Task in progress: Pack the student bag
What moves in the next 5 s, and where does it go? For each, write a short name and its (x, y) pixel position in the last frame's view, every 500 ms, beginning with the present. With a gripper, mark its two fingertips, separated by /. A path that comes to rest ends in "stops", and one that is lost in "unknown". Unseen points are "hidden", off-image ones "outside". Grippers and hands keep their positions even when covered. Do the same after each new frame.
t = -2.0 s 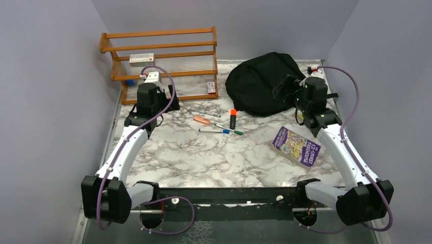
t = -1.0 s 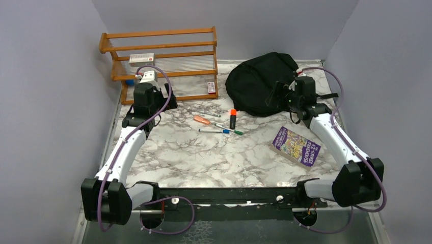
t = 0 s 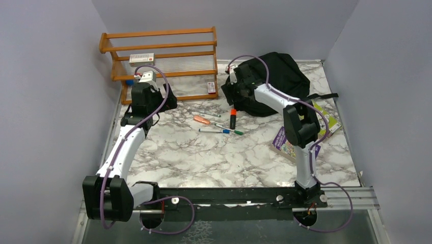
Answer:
black backpack: (267, 84) (268, 84) (272, 82) (274, 84) (271, 92) (262, 103) (245, 118) (240, 122) stops
left gripper: (167, 84)/(157, 88) (163, 83)/(155, 89) (161, 82)/(153, 90) (168, 85)/(156, 88) (178, 91)/(161, 84) (187, 98)/(167, 83) (197, 108)/(180, 92) (201, 111)/(188, 94) (202, 111)/(193, 94) (206, 112)/(199, 95) (208, 115)/(204, 105)
right gripper: (229, 103)/(222, 86) (232, 96)/(228, 88) (238, 79)/(235, 73) (244, 76)/(243, 70) (246, 93)/(250, 83) (243, 111)/(249, 97) (231, 128)/(234, 111) (240, 125)/(241, 105) (246, 123)/(247, 100) (243, 124)/(244, 103) (242, 119)/(243, 106)

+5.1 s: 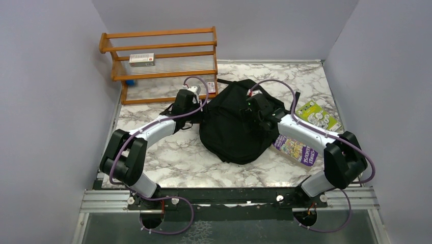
black backpack: (240, 122) (240, 122) (241, 121) (241, 120) (239, 116) (238, 120) (238, 131) (239, 135) stops
left gripper: (209, 116)/(205, 107) (209, 117)/(206, 110) (209, 123)/(207, 117) (207, 129)/(206, 124) (205, 127)/(202, 119) (205, 116)/(196, 98) (206, 118)/(199, 101) (208, 121)/(202, 105) (208, 125)/(204, 111) (206, 134)/(206, 120) (209, 140)/(210, 128)
right gripper: (242, 118)/(243, 107) (235, 110)/(237, 105) (236, 109)/(238, 104) (240, 107)/(242, 103) (243, 106)/(245, 102) (245, 114)/(247, 109) (243, 123)/(245, 118) stops

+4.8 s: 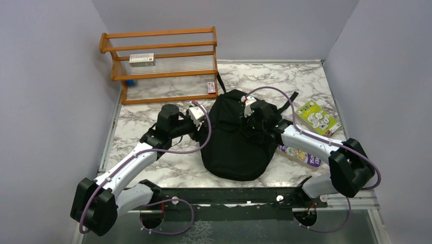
black backpack: (239, 135) (239, 135) (239, 135) (239, 135) (239, 135) (240, 134) (241, 134) (243, 132) (242, 128) stops
left gripper: (205, 140)/(207, 127) (214, 139)/(214, 128) (218, 135)/(218, 124) (222, 127)/(222, 119) (224, 125)/(224, 119) (226, 120)/(226, 116) (216, 124)/(215, 120) (212, 127)/(211, 123) (213, 134)/(212, 130) (228, 146)/(227, 138) (241, 159)/(241, 149)
right gripper: (242, 125)/(244, 120) (242, 125)/(244, 120) (242, 126)/(244, 121) (243, 126)/(245, 121) (244, 126)/(246, 121) (245, 125)/(247, 121) (246, 125)/(248, 121) (246, 122)/(248, 117) (243, 117)/(245, 112) stops

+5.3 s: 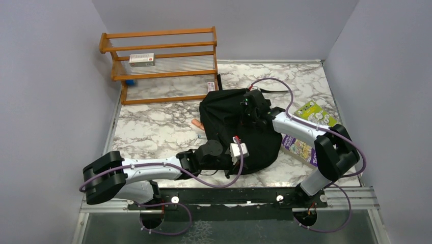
left gripper: (248, 167)/(248, 156) (245, 162)/(243, 151) (242, 158)/(238, 147) (231, 152)/(229, 142) (222, 149)/(221, 139) (224, 154)/(223, 146) (224, 155)/(224, 149) (225, 156)/(224, 152) (227, 154)/(227, 150) stops
right gripper: (241, 118)/(243, 113) (247, 126)/(251, 113) (252, 133)/(259, 113) (254, 141)/(259, 121) (255, 148)/(259, 128) (252, 153)/(260, 132) (250, 156)/(259, 136) (248, 158)/(259, 140) (246, 160)/(262, 142) (245, 153)/(262, 135) (244, 151)/(260, 135)

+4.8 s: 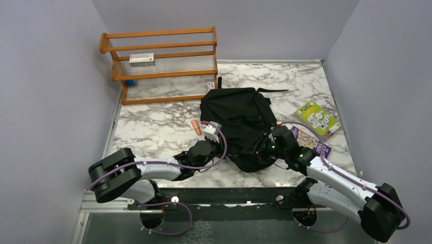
black backpack: (240, 127) (240, 127) (240, 127) (240, 126) (235, 126) (229, 125) (229, 125) (228, 126) stops
left gripper: (227, 154)/(227, 150) (229, 154)/(228, 150) (229, 154)/(228, 150) (225, 152)/(224, 148) (217, 154)/(216, 150) (213, 153)/(212, 148) (225, 144)/(224, 133) (236, 143)/(233, 131) (235, 144)/(234, 134) (232, 137)/(231, 129) (238, 142)/(238, 135)
right gripper: (244, 151)/(261, 133) (246, 152)/(257, 137) (242, 149)/(246, 146) (256, 150)/(258, 147) (267, 151)/(269, 147) (267, 144)/(268, 141) (259, 137)/(261, 134) (254, 136)/(256, 132) (251, 137)/(253, 135) stops

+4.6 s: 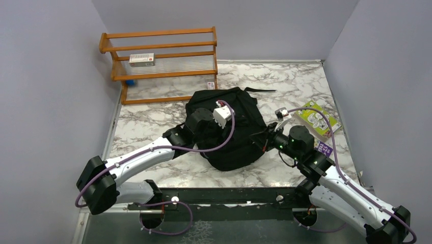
black backpack: (227, 127) (226, 128) (226, 129) (226, 129) (227, 128) (227, 129) (227, 131) (225, 135) (220, 137) (216, 137) (214, 139)
left gripper: (230, 134)/(229, 126) (242, 145)/(241, 138) (248, 151)/(248, 146) (248, 150)/(248, 146) (247, 148)/(246, 144) (250, 150)/(249, 145) (250, 149)/(249, 144) (242, 149)/(241, 144) (234, 149)/(234, 144) (229, 145)/(229, 140) (234, 138)/(233, 132)
right gripper: (250, 138)/(252, 135) (255, 139)/(257, 136) (258, 138)/(260, 136) (261, 137)/(263, 135) (258, 140)/(260, 137) (260, 143)/(262, 140) (261, 141)/(263, 139) (261, 138)/(263, 135) (260, 131)/(261, 128) (253, 118)/(255, 115) (249, 114)/(251, 112)

